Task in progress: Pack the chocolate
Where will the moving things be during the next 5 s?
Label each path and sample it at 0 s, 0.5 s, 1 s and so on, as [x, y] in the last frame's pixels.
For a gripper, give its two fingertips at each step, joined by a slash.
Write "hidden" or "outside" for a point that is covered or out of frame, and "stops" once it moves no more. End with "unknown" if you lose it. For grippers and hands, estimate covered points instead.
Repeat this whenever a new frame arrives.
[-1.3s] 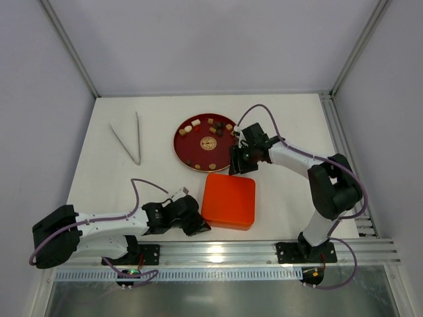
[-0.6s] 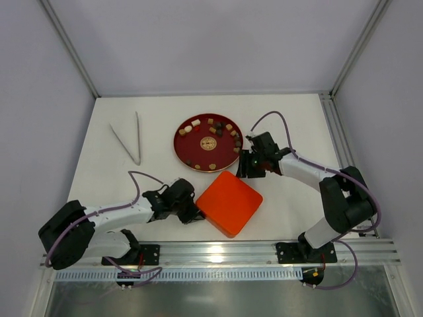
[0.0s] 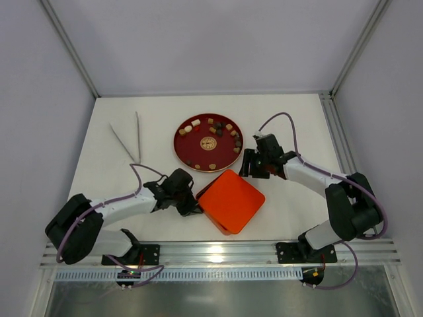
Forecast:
robot's left gripper: [202, 210]/[202, 210] [203, 200]/[203, 200] [190, 192]/[191, 192] [194, 188]/[194, 188] [198, 189]/[198, 188] [201, 194]/[202, 194] [204, 194]/[204, 194] [204, 194]/[205, 194] [193, 189]/[195, 187] [192, 195]/[201, 190] [198, 204]/[207, 201]
robot's right gripper: [240, 175]/[252, 176] [250, 165]/[263, 170] [263, 177]/[275, 184] [272, 188]/[280, 198] [267, 193]/[272, 202] [266, 193]/[270, 202] [262, 190]/[267, 198] [261, 187]/[267, 195] [269, 184]/[276, 193] [268, 176]/[280, 185] [257, 180]/[270, 186]

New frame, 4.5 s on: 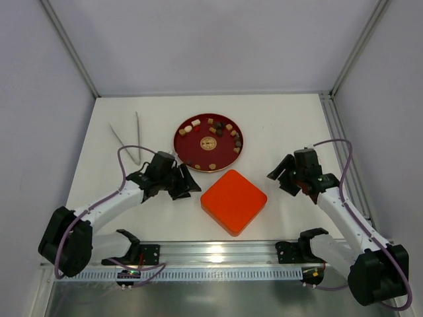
orange square lid: [234, 201] [234, 201] [234, 201] [234, 202] [236, 204] [237, 205] [238, 206] [236, 203] [233, 199] [232, 195] [229, 193]
orange square box base: [233, 204] [233, 204] [233, 204] [234, 205] [236, 206] [236, 207] [237, 208] [236, 205] [233, 201] [231, 198] [228, 195]
robot's left gripper: [191, 195]/[200, 189] [198, 204]/[207, 200] [201, 204]/[207, 201] [202, 205]/[208, 202] [205, 203]/[211, 200] [202, 204]/[212, 199] [202, 206]/[213, 201] [203, 205]/[214, 200] stops
robot's right gripper: [269, 176]/[280, 186] [258, 179]/[271, 186] [253, 192]/[266, 197] [255, 191]/[264, 195] [253, 196]/[267, 203] [255, 198]/[274, 205] [250, 214]/[266, 221] [242, 221]/[251, 225] [239, 218]/[247, 221] [238, 214]/[245, 217] [236, 210]/[243, 213]

